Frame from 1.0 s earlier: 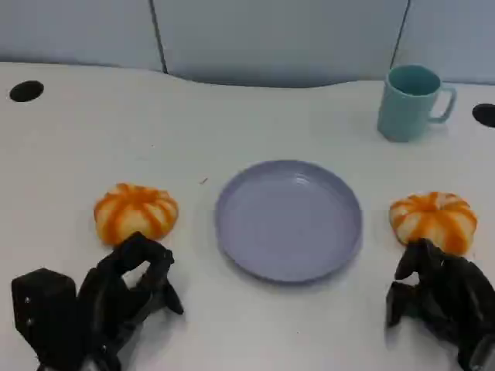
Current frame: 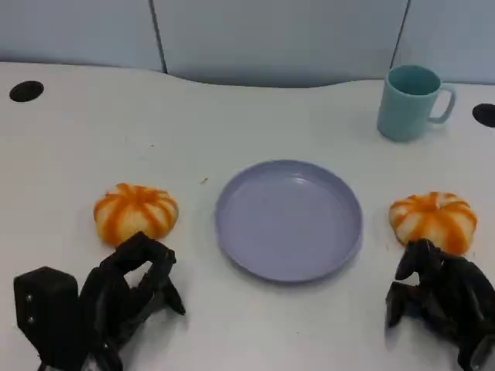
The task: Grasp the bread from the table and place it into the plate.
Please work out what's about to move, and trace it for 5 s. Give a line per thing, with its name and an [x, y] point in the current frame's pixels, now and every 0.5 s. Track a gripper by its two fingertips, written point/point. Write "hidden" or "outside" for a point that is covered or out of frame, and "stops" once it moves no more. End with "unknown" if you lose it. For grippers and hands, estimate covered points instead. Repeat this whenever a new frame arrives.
orange-striped bread bun: [135, 214] [135, 214] [135, 214] [135, 214] [135, 214] [135, 214] [132, 213] [130, 212] [129, 214] [137, 185] [184, 162]
left gripper: [183, 312]/[166, 278] [182, 280]/[179, 239] [163, 249]/[172, 176] [148, 236]/[169, 148] [138, 236]/[174, 161] [141, 236]/[177, 181] [140, 236]/[172, 187] [139, 236]/[168, 194] [141, 238]/[165, 202] [154, 211]/[170, 172] [202, 190]/[218, 150]
right gripper: [391, 325]/[398, 277] [385, 321]/[394, 274] [380, 319]/[387, 271] [378, 319]/[385, 272] [377, 322]/[384, 277] [380, 327]/[387, 281] [386, 336]/[394, 290] [392, 345]/[401, 298] [392, 343]/[401, 297] [388, 332]/[396, 285] [387, 326]/[394, 279]

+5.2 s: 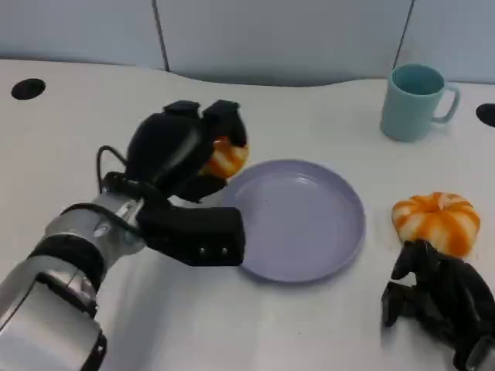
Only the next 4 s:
orange-striped bread bun: [207, 154] [244, 178] [266, 199] [264, 213] [268, 223] stops
left gripper: [224, 183]/[241, 144] [255, 208]/[280, 175] [272, 226]/[305, 194] [268, 235]/[308, 196] [271, 235]/[320, 165] [254, 218]/[276, 139] [228, 213]/[219, 146] [201, 247]/[175, 202] [197, 285]/[179, 237]
right gripper: [387, 325]/[394, 277] [386, 329]/[392, 281] [385, 332]/[392, 284] [385, 332]/[392, 284] [384, 332]/[391, 284] [382, 332]/[389, 285] [379, 330]/[386, 283] [379, 330]/[386, 283] [382, 333]/[389, 286]

